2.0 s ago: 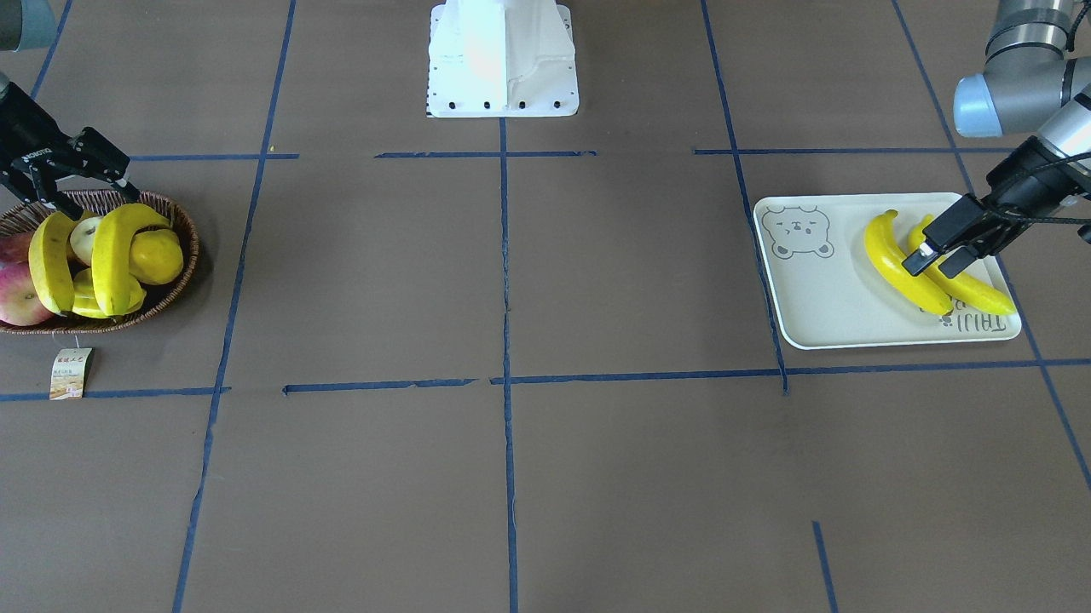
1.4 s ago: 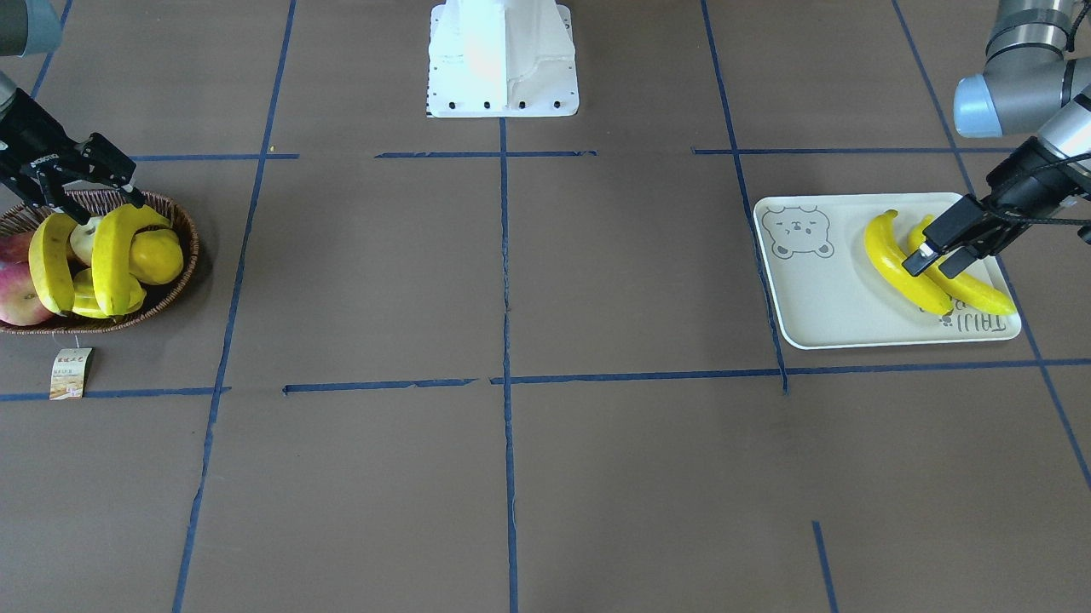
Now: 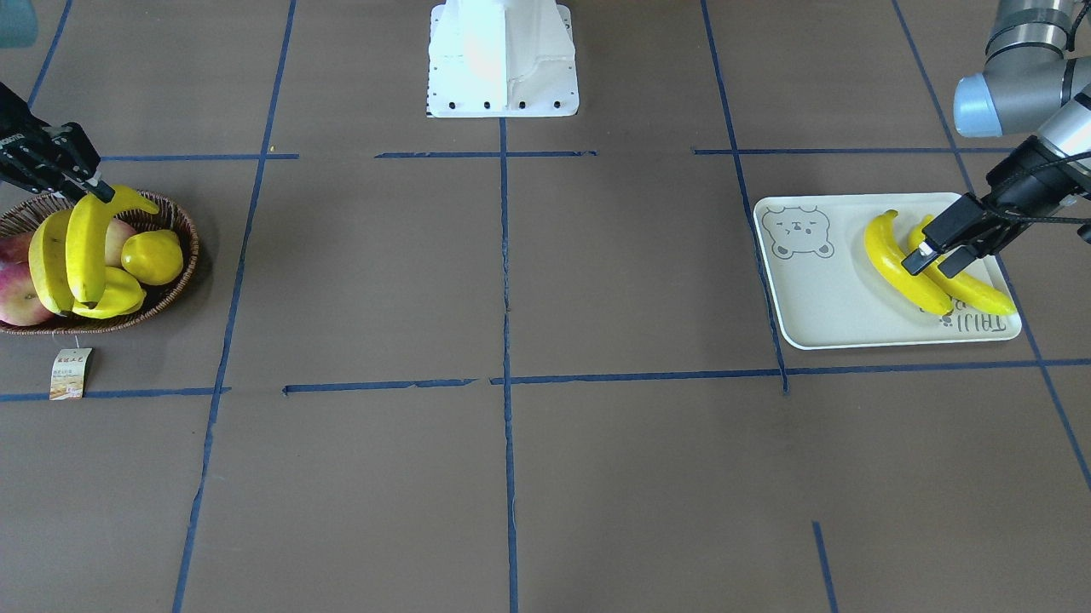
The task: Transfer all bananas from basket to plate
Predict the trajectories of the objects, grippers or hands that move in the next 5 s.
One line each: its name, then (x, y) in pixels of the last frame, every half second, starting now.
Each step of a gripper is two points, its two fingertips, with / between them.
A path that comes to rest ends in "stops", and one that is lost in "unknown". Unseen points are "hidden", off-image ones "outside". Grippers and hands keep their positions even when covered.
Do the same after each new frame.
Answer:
yellow banana: (92, 240) (80, 226) (234, 252) (335, 244) (411, 224) (488, 205) (494, 204) (526, 219) (563, 236) (648, 250) (802, 259)
robot's left gripper: (941, 275)/(908, 271) (936, 275)/(902, 270) (856, 279)/(826, 275) (732, 253)/(700, 247) (604, 227)/(563, 212) (535, 214)/(491, 197) (500, 210)/(455, 194) (484, 215)/(467, 208) (494, 224)/(479, 217) (642, 284)/(627, 283) (802, 277)/(789, 280)
robot's right gripper: (113, 200)/(95, 206) (90, 176)/(74, 185) (246, 211)/(228, 222) (399, 181)/(381, 194) (475, 160)/(457, 174) (497, 151)/(479, 165) (499, 148)/(481, 162) (497, 142)/(478, 157) (501, 123)/(453, 160) (448, 123)/(397, 159) (411, 145)/(358, 175)

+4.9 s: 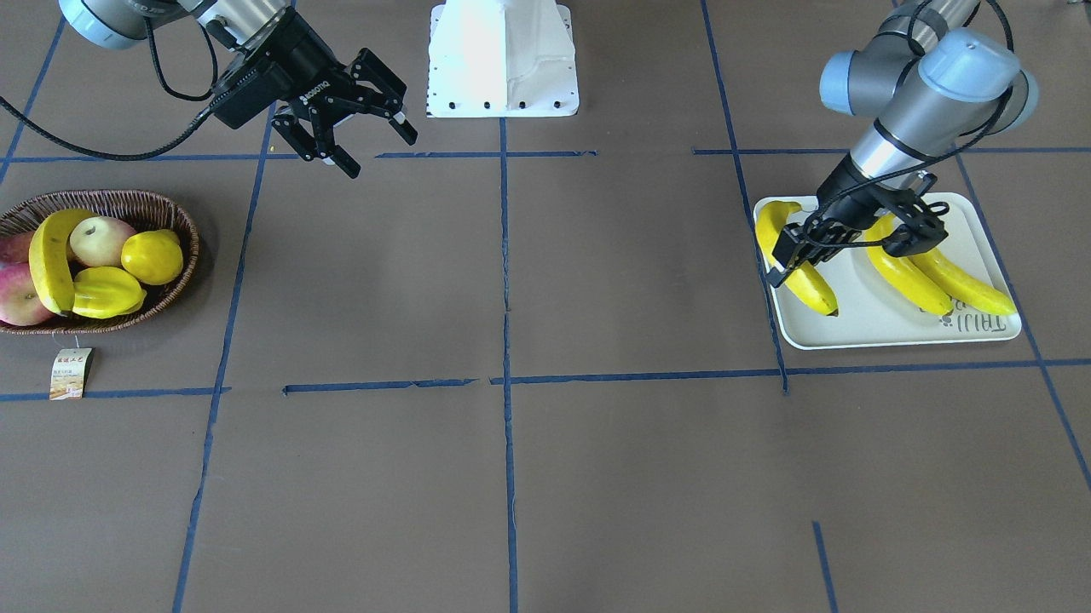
yellow banana: (794, 259) (831, 258) (866, 257) (862, 265) (859, 272) stops
yellow banana: (51, 259) (51, 259) (51, 259) (51, 259) (51, 259) (51, 259) (51, 259) (51, 259) (51, 259) (51, 259) (35, 243)
robot's left gripper: (783, 282)/(769, 284) (843, 272)/(831, 277) (862, 278)/(849, 283) (883, 264)/(843, 275) (894, 263)/(852, 270) (884, 268)/(840, 272) (876, 272)/(833, 277) stops
robot's right gripper: (414, 142)/(361, 173) (408, 149)/(355, 179) (407, 149)/(354, 179) (381, 162)/(328, 189) (270, 194)/(212, 214) (114, 187)/(48, 209) (65, 200)/(5, 224) (57, 214)/(2, 236) (66, 219)/(12, 242) (72, 219)/(30, 239) (68, 219)/(47, 231)

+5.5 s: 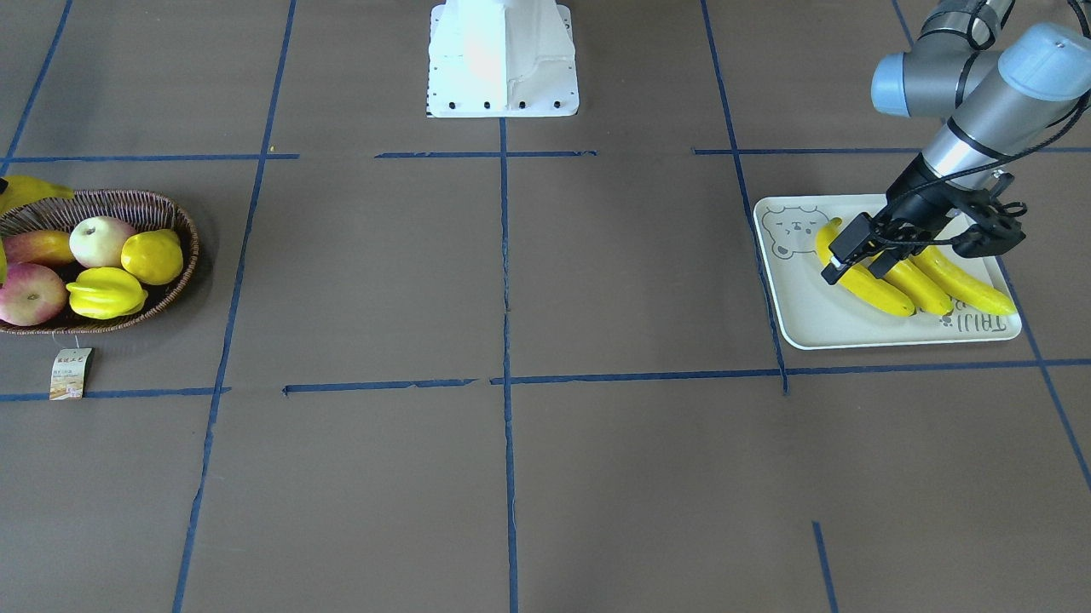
yellow banana: (5, 213) (87, 275) (209, 310) (387, 287) (461, 259) (486, 243) (497, 232) (494, 232) (491, 233) (568, 262) (669, 274)
robot's left gripper: (871, 276)/(828, 281) (853, 279)/(810, 282) (769, 276)/(727, 277) (649, 251)/(605, 241) (568, 237)/(520, 224) (537, 251)/(486, 240) (518, 256)/(465, 247) (501, 255)/(468, 249) (494, 256)/(475, 253) (546, 279)/(529, 277) (734, 320)/(719, 323)
robot's right gripper: (7, 192)/outside (33, 241)/(14, 255) (227, 274)/(208, 286) (405, 243)/(386, 256) (476, 214)/(457, 229) (497, 194)/(478, 209) (504, 187)/(485, 203) (504, 186)/(485, 202) (509, 167)/(468, 203) (493, 159)/(450, 198) (450, 175)/(405, 211)

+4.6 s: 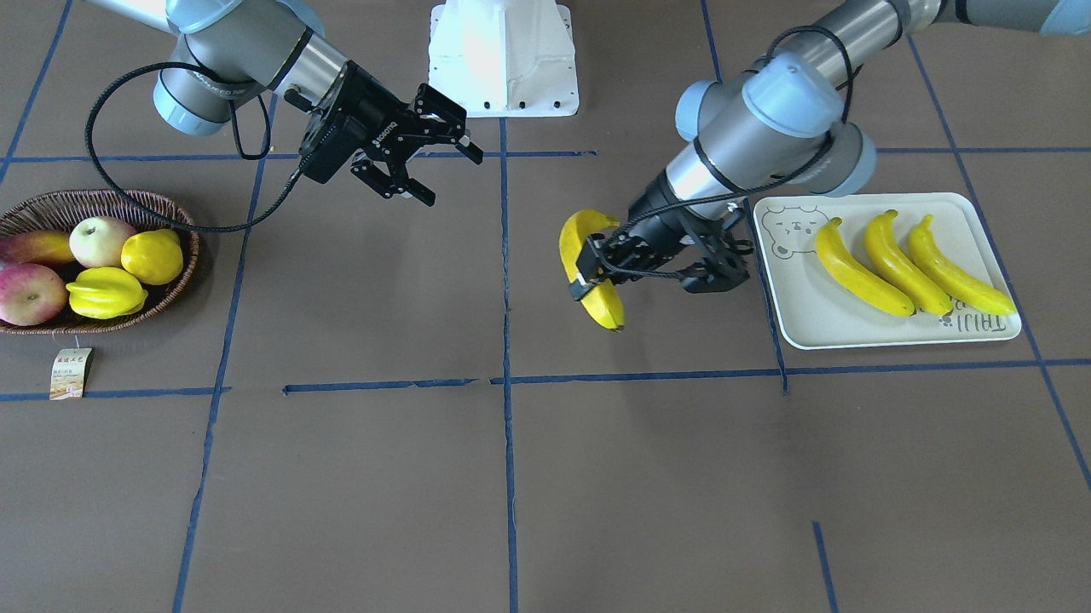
yellow banana: (588, 269) (694, 276) (800, 283) (821, 285) stops
robot's left gripper: (585, 292)/(568, 292) (768, 318)/(753, 323) (830, 310)/(817, 316) (842, 300)/(818, 311) (853, 277)/(814, 288) (985, 291)/(926, 294) outside outside outside stops
robot's right gripper: (482, 161)/(438, 199) (442, 180)/(398, 215) (375, 207)/(330, 237) (344, 228)/(295, 253) (264, 260)/(200, 279) (95, 275)/(11, 296) outside outside outside outside outside

